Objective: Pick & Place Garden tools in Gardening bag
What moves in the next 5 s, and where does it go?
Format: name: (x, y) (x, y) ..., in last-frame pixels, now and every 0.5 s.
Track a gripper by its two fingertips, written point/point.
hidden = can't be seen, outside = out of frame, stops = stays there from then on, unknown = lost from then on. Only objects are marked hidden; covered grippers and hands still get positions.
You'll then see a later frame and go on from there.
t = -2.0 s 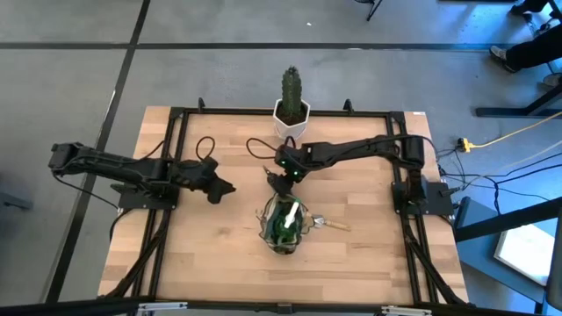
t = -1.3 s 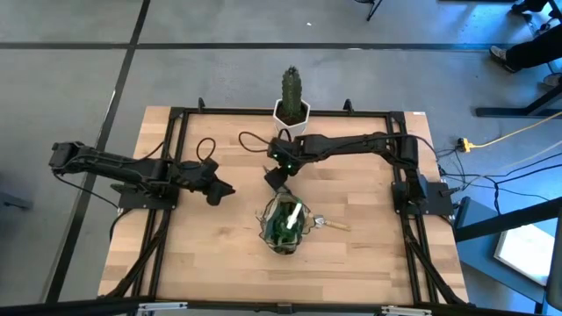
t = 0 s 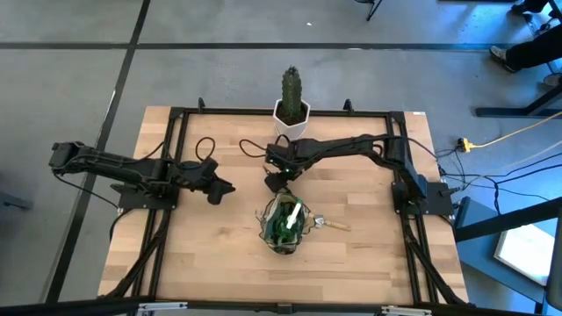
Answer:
green-handled pruning shears: (278, 182) (278, 182) (276, 181) (272, 173) (268, 154) (273, 151) (259, 154) (256, 159) (267, 170) (273, 176) (273, 177)
robot's left gripper: (233, 186)/(236, 190) (233, 187)/(235, 191) (233, 189)/(235, 193) (233, 188)/(236, 192) (233, 188)/(236, 192) (239, 184)/(240, 189) (237, 159)/(238, 169) (247, 156)/(248, 167) (245, 171)/(242, 182) (261, 173)/(258, 184) (268, 169)/(265, 179)
robot's right gripper: (279, 184)/(287, 178) (280, 185)/(287, 180) (281, 182)/(282, 182) (271, 171)/(272, 171) (270, 153)/(270, 153) (276, 148)/(276, 148) (262, 156)/(262, 156) (255, 159)/(255, 159) (276, 177)/(276, 177) stops

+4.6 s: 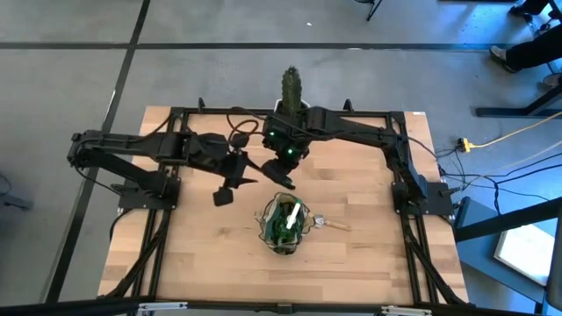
green-handled pruning shears: (273, 176) (272, 177) (272, 178) (271, 179) (265, 181) (254, 170) (252, 154) (257, 148) (261, 153) (270, 155) (278, 160)
robot's left gripper: (261, 170)/(258, 181) (270, 170)/(266, 180) (268, 173)/(264, 183) (266, 175)/(264, 182) (265, 179)/(264, 180) (250, 177)/(250, 178) (242, 152)/(243, 153) (256, 152)/(257, 153) (258, 160)/(259, 161) (277, 162)/(279, 163) (277, 169)/(279, 169)
robot's right gripper: (275, 179)/(275, 179) (274, 182)/(274, 182) (271, 180)/(271, 180) (271, 180)/(271, 180) (270, 178)/(270, 178) (273, 175)/(281, 167) (287, 166)/(292, 158) (284, 190)/(285, 178) (294, 209)/(293, 197) (300, 188)/(300, 181) (311, 159)/(305, 156)

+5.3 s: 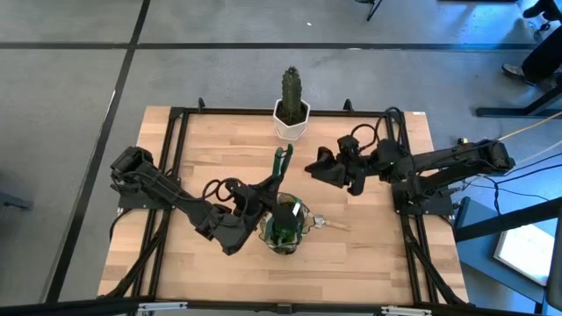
green-handled pruning shears: (280, 165) (292, 164) (285, 162) (294, 163) (304, 163) (311, 165) (313, 176) (324, 190) (314, 190) (310, 194) (307, 193)
robot's left gripper: (279, 173)/(280, 174) (291, 173)/(292, 174) (285, 171)/(287, 172) (307, 173)/(308, 173) (309, 171)/(310, 172) (310, 171)/(311, 172) (312, 187)/(315, 191) (284, 184)/(290, 188) (285, 177)/(293, 184) (289, 190)/(300, 204) (287, 181)/(298, 192)
robot's right gripper: (311, 174)/(305, 169) (316, 181)/(307, 173) (315, 174)/(308, 163) (318, 170)/(310, 159) (318, 168)/(311, 157) (315, 162)/(312, 159) (317, 169)/(315, 167) (328, 181)/(325, 179) (317, 184)/(314, 181) (312, 188)/(309, 185) (310, 186)/(307, 182)

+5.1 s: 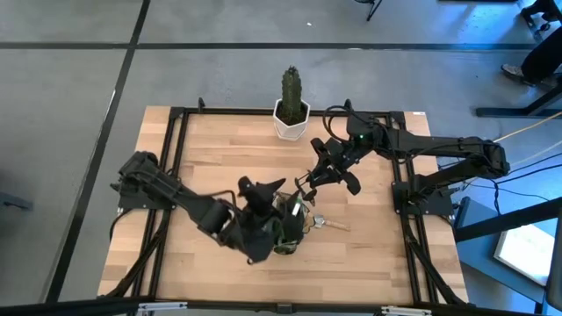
green-handled pruning shears: (306, 193) (308, 195) (309, 195) (306, 194) (306, 194) (299, 194) (286, 194) (274, 195) (271, 188) (266, 188) (273, 188)
robot's left gripper: (287, 180)/(300, 191) (294, 185)/(306, 196) (293, 194)/(305, 205) (298, 185)/(310, 196) (303, 187)/(309, 191) (300, 188)/(303, 191) (285, 192)/(289, 194) (278, 183)/(282, 185) (276, 176)/(280, 179) (270, 176)/(274, 178) (276, 177)/(280, 179)
robot's right gripper: (309, 185)/(306, 181) (318, 202)/(314, 200) (311, 198)/(307, 196) (307, 194)/(303, 192) (307, 194)/(303, 192) (301, 189)/(295, 184) (312, 188)/(301, 174) (325, 193)/(311, 177) (327, 198)/(311, 182) (328, 201)/(313, 185) (328, 201)/(313, 186)

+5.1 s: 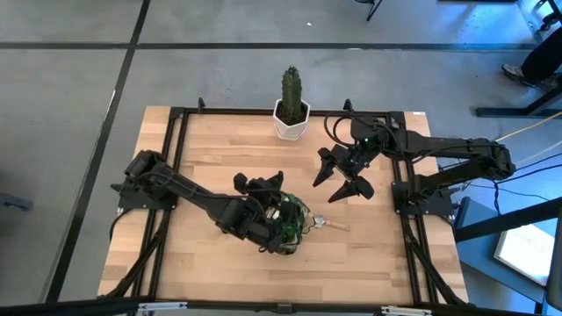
green-handled pruning shears: (275, 188) (275, 188) (277, 190) (278, 196) (279, 201) (280, 204) (279, 204) (274, 206) stops
robot's left gripper: (279, 177)/(282, 179) (280, 177)/(284, 180) (280, 175)/(284, 177) (285, 189)/(288, 192) (281, 185)/(284, 187) (283, 195)/(286, 197) (282, 196)/(285, 198) (271, 190)/(278, 194) (269, 172)/(274, 175) (259, 162)/(263, 166) (271, 183)/(272, 188)
robot's right gripper: (328, 201)/(313, 186) (328, 201)/(313, 186) (328, 201)/(313, 186) (328, 201)/(313, 187) (328, 201)/(313, 187) (328, 201)/(313, 186) (328, 201)/(313, 187) (329, 202)/(314, 188) (337, 206)/(318, 192) (329, 215)/(316, 196) (306, 230)/(302, 209)

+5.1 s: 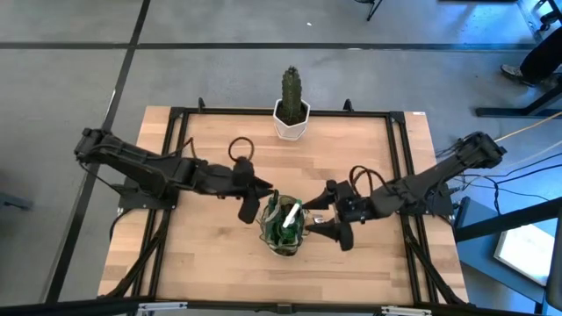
green-handled pruning shears: (273, 206) (273, 206) (273, 206) (273, 206) (273, 206) (273, 206) (273, 206) (273, 206) (272, 205) (282, 194) (288, 187)
green gardening bag: (284, 226) (284, 226) (284, 226) (284, 226) (284, 226) (284, 226) (284, 226) (284, 226) (282, 224) (285, 212) (287, 205)
green and white spray bottle: (286, 226) (286, 226) (286, 226) (286, 226) (286, 226) (286, 226) (286, 226) (286, 226) (284, 224) (285, 214) (285, 208)
robot's left gripper: (273, 186)/(275, 191) (271, 179)/(272, 183) (268, 186)/(269, 190) (266, 189)/(267, 193) (250, 232)/(249, 236) (247, 261)/(247, 261) (267, 265)/(267, 265) (261, 256)/(261, 256) (261, 245)/(261, 245) (264, 223)/(264, 223) (268, 191)/(268, 191)
robot's right gripper: (305, 228)/(302, 208) (348, 205)/(335, 191) (350, 247)/(328, 233) (327, 250)/(316, 241) (325, 254)/(329, 247) (328, 252)/(328, 252) (307, 262)/(307, 262) (304, 247)/(304, 247) (292, 249)/(292, 249) stops

